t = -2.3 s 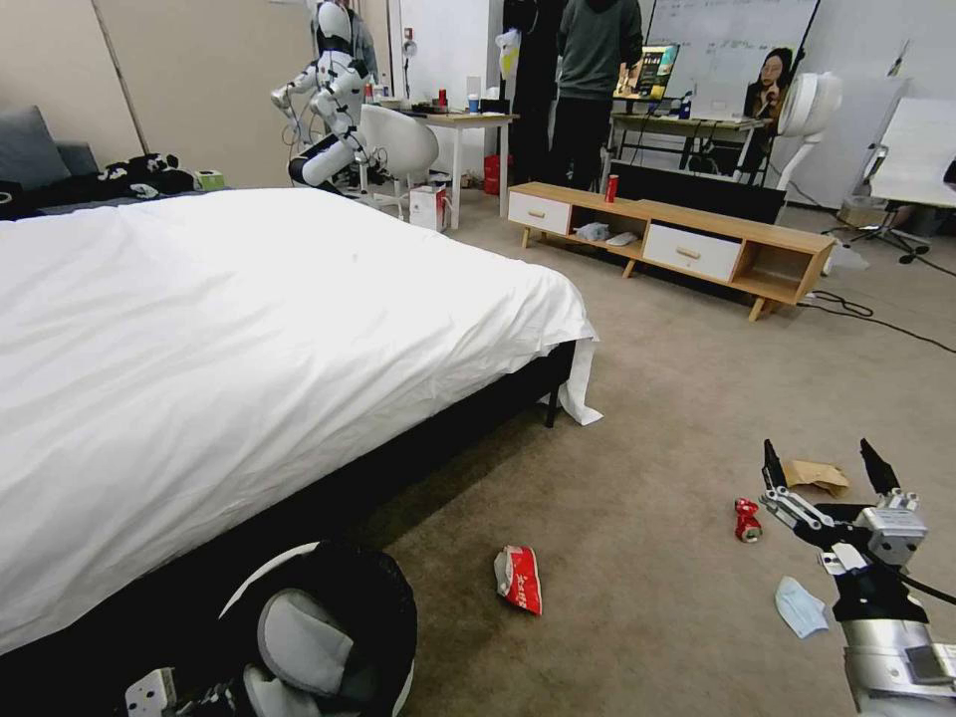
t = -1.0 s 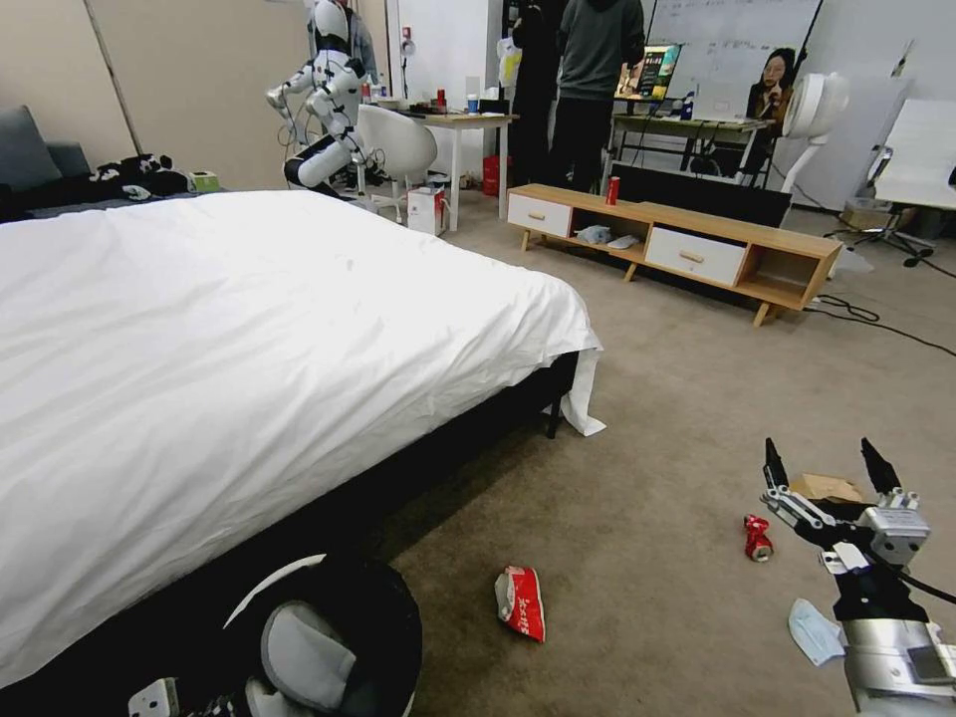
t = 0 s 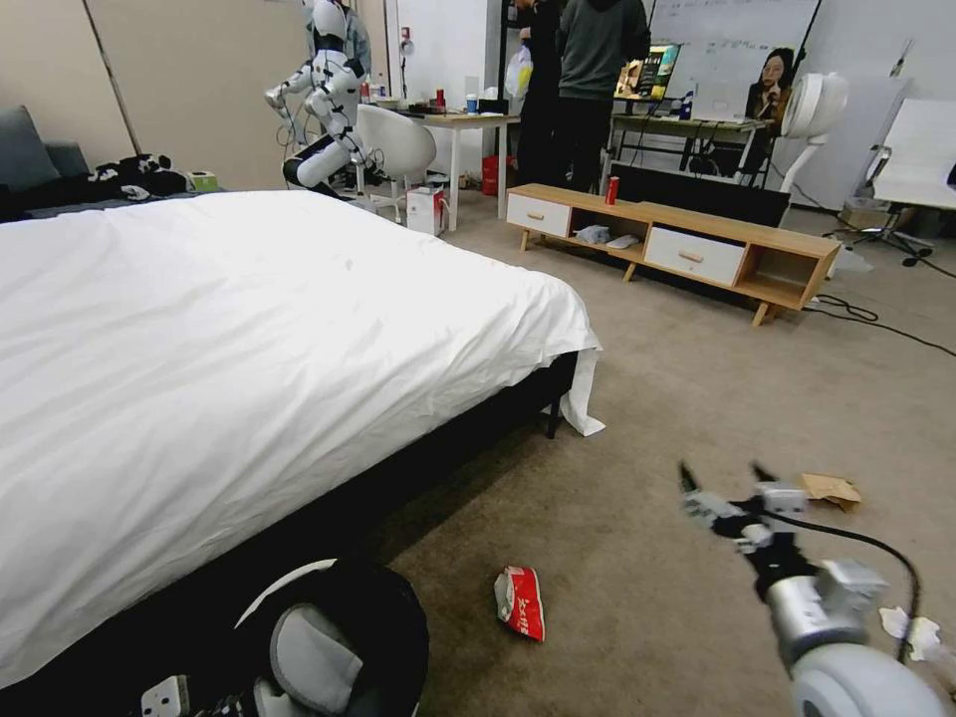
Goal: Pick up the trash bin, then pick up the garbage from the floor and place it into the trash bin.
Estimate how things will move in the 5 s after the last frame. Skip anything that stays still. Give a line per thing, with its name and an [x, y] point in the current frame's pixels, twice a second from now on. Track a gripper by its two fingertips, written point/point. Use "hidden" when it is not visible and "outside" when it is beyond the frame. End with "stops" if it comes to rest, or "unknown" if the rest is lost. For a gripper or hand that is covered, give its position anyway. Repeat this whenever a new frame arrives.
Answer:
robot's right gripper: [737, 480]/[667, 478] [616, 558]/[561, 552] [558, 579]/[506, 571] [544, 592]/[496, 585] [531, 583]/[485, 578] [520, 591]/[474, 589] [536, 599]/[491, 598] [540, 602]/[496, 601] [541, 604]/[497, 603] [530, 606]/[509, 607] [517, 607]/[516, 607]

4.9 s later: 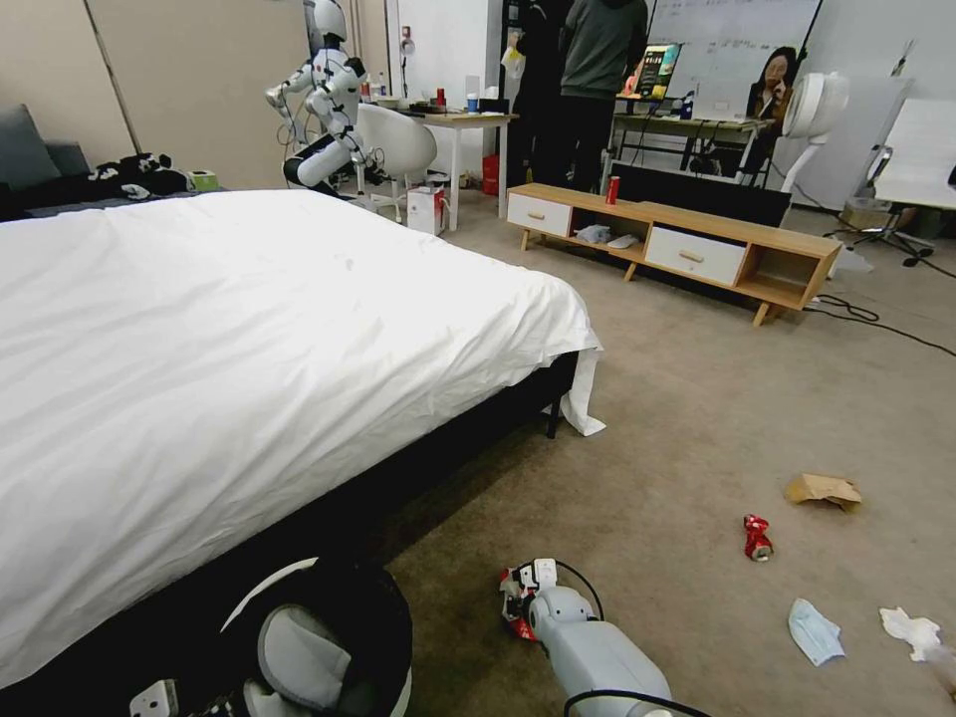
white trash bin with black liner: [312, 666] [319, 665] [330, 656] [343, 633] [356, 608] [369, 602] [368, 603] [363, 600] stops
red and white paper bag: [520, 603] [524, 605] [552, 597] [585, 557] [610, 489] [557, 455] [448, 452] [395, 489] [358, 534] [345, 574] [365, 586]
robot's left gripper: [235, 691]/[236, 690] [239, 691]/[240, 690] [254, 679]/[255, 678] [271, 636]/[272, 635] [285, 606]/[286, 606] [298, 601]/[299, 600] [294, 602]/[295, 601] [288, 597]/[289, 596] [283, 593]/[284, 593] stops
robot's right gripper: [519, 607]/[516, 607] [509, 607]/[508, 607] [560, 598]/[559, 598] [623, 553]/[623, 553] [616, 478]/[616, 478] [539, 455]/[539, 455] [422, 456]/[421, 456] [366, 487]/[365, 487] [346, 542]/[345, 543] [346, 583]/[346, 583] [365, 595]/[365, 595]

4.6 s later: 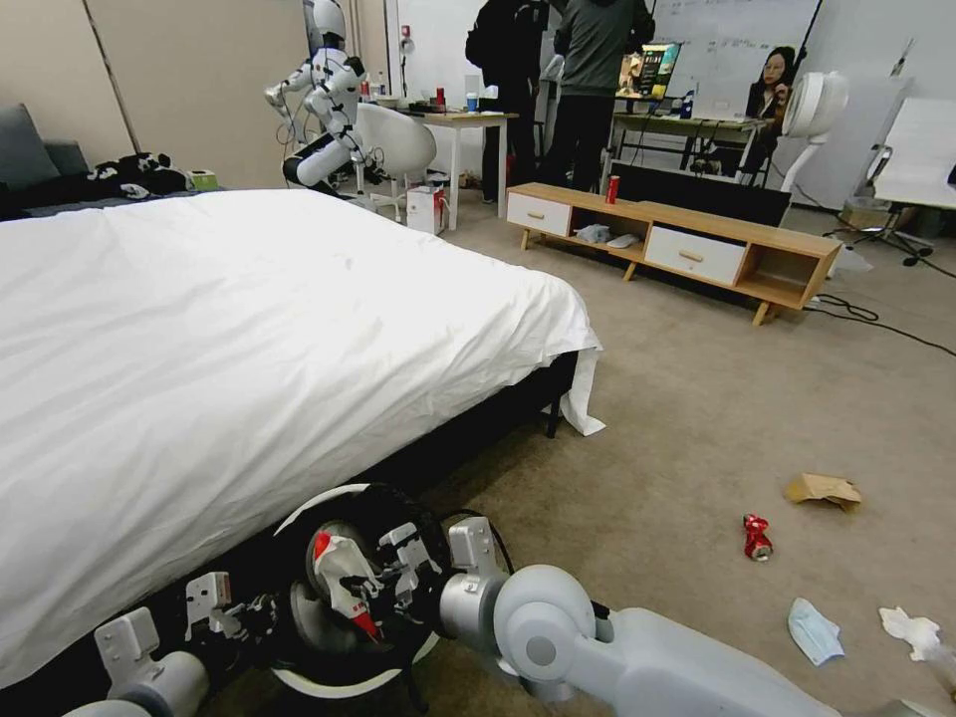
white trash bin with black liner: [357, 592] [362, 598] [365, 599] [366, 597] [353, 598] [350, 599] [350, 602] [353, 607] [348, 617] [349, 620] [352, 625]
red and white paper bag: [345, 581] [370, 587] [377, 587] [359, 610] [348, 620] [348, 622] [349, 625] [351, 635] [347, 657] [348, 660] [352, 664]
robot's left gripper: [283, 589]/[284, 588] [286, 588]/[287, 587] [286, 589]/[287, 589] [283, 590]/[284, 589] [272, 594]/[273, 594] [274, 597]/[274, 597] [272, 597]/[273, 597] [274, 603]/[275, 602] [264, 617]/[265, 616] [264, 622]/[265, 622] [272, 624]/[273, 623]
robot's right gripper: [349, 589]/[349, 589] [376, 597]/[376, 597] [395, 590]/[379, 598] [406, 574]/[358, 600] [405, 562]/[343, 597] [404, 528]/[341, 559] [410, 475]/[347, 499] [542, 404]/[487, 410] [697, 339]/[632, 342] [856, 390]/[766, 393] [892, 505]/[794, 499]

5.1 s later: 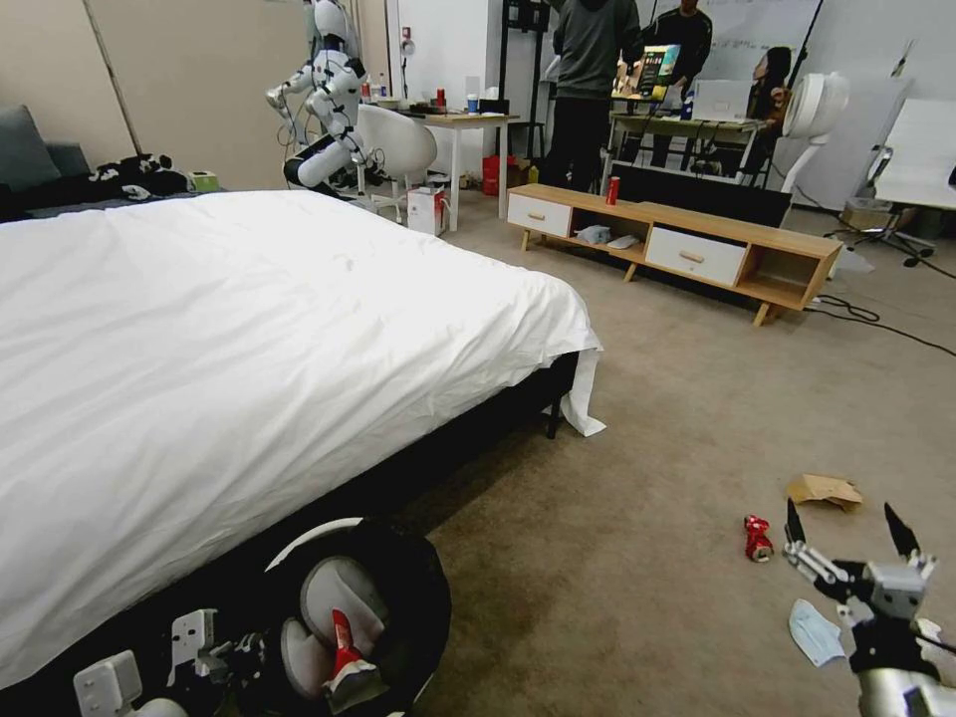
robot's left gripper: [272, 626]/[273, 626] [278, 621]/[278, 620] [276, 611]/[277, 610] stops
robot's right gripper: [889, 524]/[792, 516] [905, 553]/[806, 539] [954, 533]/[842, 513] [950, 526]/[840, 505] [939, 518]/[831, 500] [936, 520]/[828, 501] [936, 521]/[828, 502] [931, 524]/[824, 506] stops

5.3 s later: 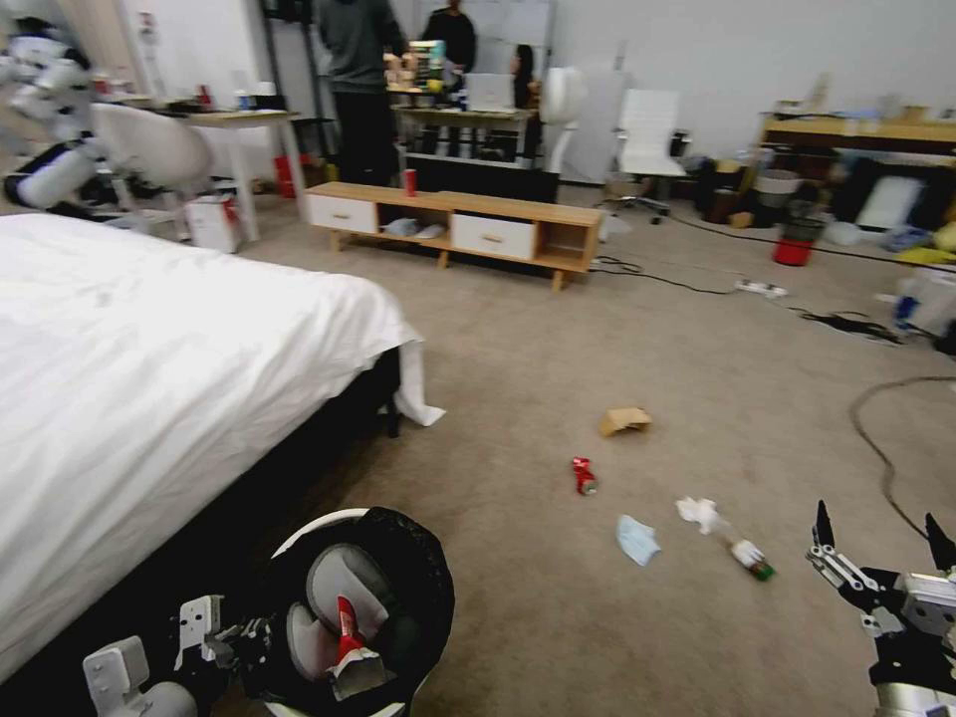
white trash bin with black liner: [356, 615] [352, 614] [345, 612] [341, 612] [341, 609] [333, 597] [326, 592] stops
red and white paper bag: [357, 653] [356, 651] [350, 648] [347, 647] [347, 644] [343, 630] [335, 624] stops
robot's left gripper: [278, 609]/[279, 608] [278, 608]/[279, 608] [268, 608]/[269, 607] [269, 608]/[270, 608] [269, 608]/[270, 607] [261, 594]/[262, 593] [253, 592]/[254, 592] [245, 597]/[246, 597] stops
robot's right gripper: [933, 525]/[825, 509] [933, 526]/[825, 510] [926, 523]/[820, 507] [925, 522]/[819, 507] [926, 523]/[820, 508] [923, 520]/[817, 505] [919, 518]/[814, 505] [909, 519]/[807, 506] stops

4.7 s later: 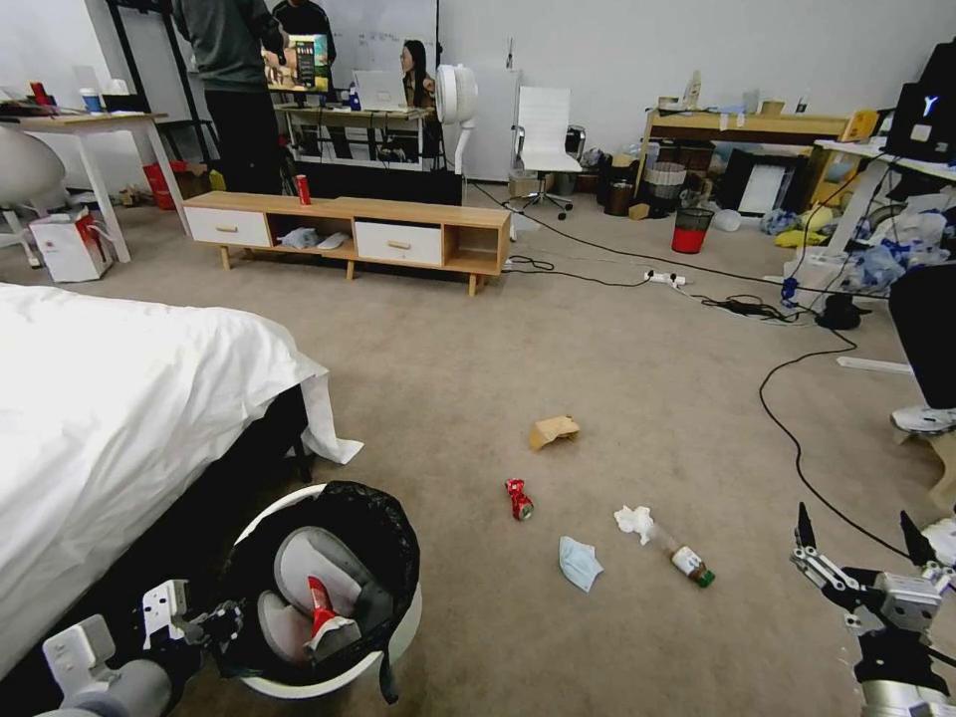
robot's right gripper: [908, 522]/[805, 511] [909, 523]/[807, 512] [909, 521]/[807, 510] [907, 518]/[807, 510] [825, 542]/[745, 535] [765, 577]/[696, 578] [756, 597]/[695, 609] [703, 586]/[650, 598] [719, 610]/[667, 620] [658, 579]/[610, 590] [619, 601]/[573, 610]

